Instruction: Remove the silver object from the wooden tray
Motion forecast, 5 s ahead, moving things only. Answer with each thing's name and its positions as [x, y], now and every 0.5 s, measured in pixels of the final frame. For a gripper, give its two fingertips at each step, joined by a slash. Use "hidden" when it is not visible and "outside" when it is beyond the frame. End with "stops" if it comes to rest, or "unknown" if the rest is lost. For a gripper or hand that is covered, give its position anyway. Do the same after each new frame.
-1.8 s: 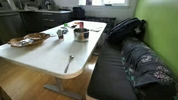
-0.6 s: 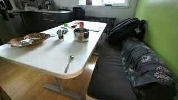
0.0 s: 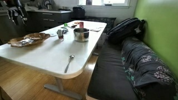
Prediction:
bundle of silver spoons: [32, 39] [32, 39] [32, 39] [32, 39] [32, 39] [32, 39] [32, 39] [32, 37] [37, 31] [41, 29] [47, 30]
plastic-wrapped cutlery: [24, 43] [24, 43] [24, 43] [24, 43] [24, 43] [26, 43] [28, 43] [31, 42] [30, 42] [32, 41] [34, 41]
gripper: [27, 24]/[18, 25] [41, 26]/[31, 26] [40, 30]/[29, 30] [45, 33]/[35, 35] [46, 34]/[36, 35] [46, 36]/[39, 37] [40, 35]/[38, 36] [37, 31]/[36, 31] [37, 25]/[37, 25] [36, 22]/[36, 22] [45, 23]/[45, 23]

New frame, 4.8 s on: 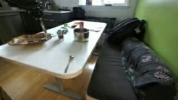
bundle of silver spoons: [44, 28] [50, 32] [56, 36] [62, 40] [70, 44] [70, 44] [70, 45] [70, 45] [73, 44] [75, 43] [76, 42]
gripper: [41, 23]/[41, 23] [52, 26]/[52, 26] [53, 27]/[52, 27] [57, 31]/[57, 31] [68, 34]/[67, 34] [65, 35]/[65, 35] [66, 35]/[65, 35] [66, 35]/[66, 35] [69, 32]/[69, 32] [72, 32]/[71, 32] [74, 32]/[73, 32]

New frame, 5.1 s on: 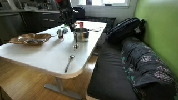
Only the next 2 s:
bundle of silver spoons: [76, 41] [79, 45] [83, 49] [83, 49] [78, 49]
gripper: [74, 32]/[73, 32] [77, 33]/[77, 33] [80, 38]/[80, 38] [79, 38]/[79, 38] [71, 40]/[71, 40]

